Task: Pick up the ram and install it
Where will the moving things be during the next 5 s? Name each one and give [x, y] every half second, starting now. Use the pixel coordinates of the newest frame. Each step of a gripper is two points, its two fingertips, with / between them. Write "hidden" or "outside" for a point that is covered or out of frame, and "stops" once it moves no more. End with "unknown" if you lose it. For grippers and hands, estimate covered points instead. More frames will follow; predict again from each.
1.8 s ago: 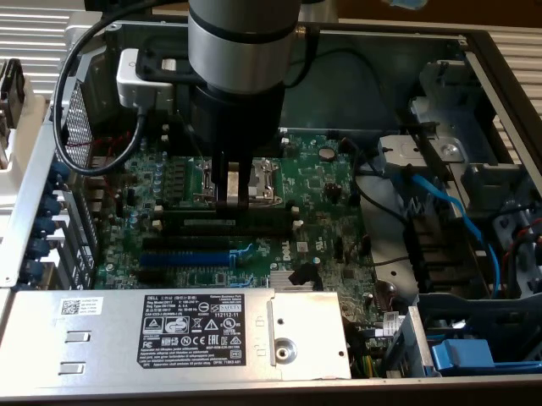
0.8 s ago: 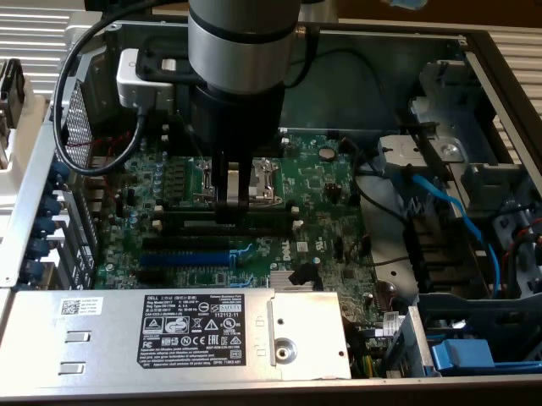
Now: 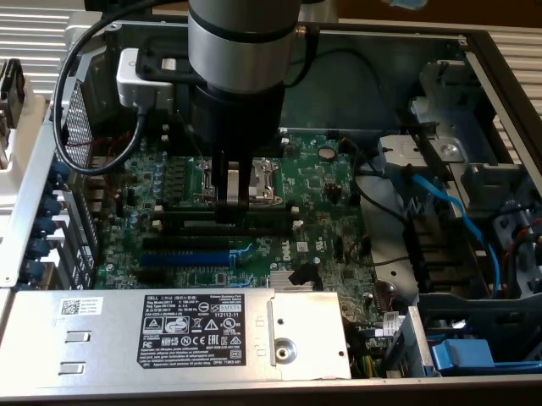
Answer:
gripper: [226, 209]/[227, 222] [226, 207]/[227, 220] [226, 205]/[227, 218] [226, 204]/[227, 217] [226, 204]/[227, 217] [226, 204]/[227, 217] [227, 210]/[227, 211] [227, 210]/[227, 210] [227, 210]/[227, 210] [231, 209]/[231, 209] [233, 209]/[233, 209]

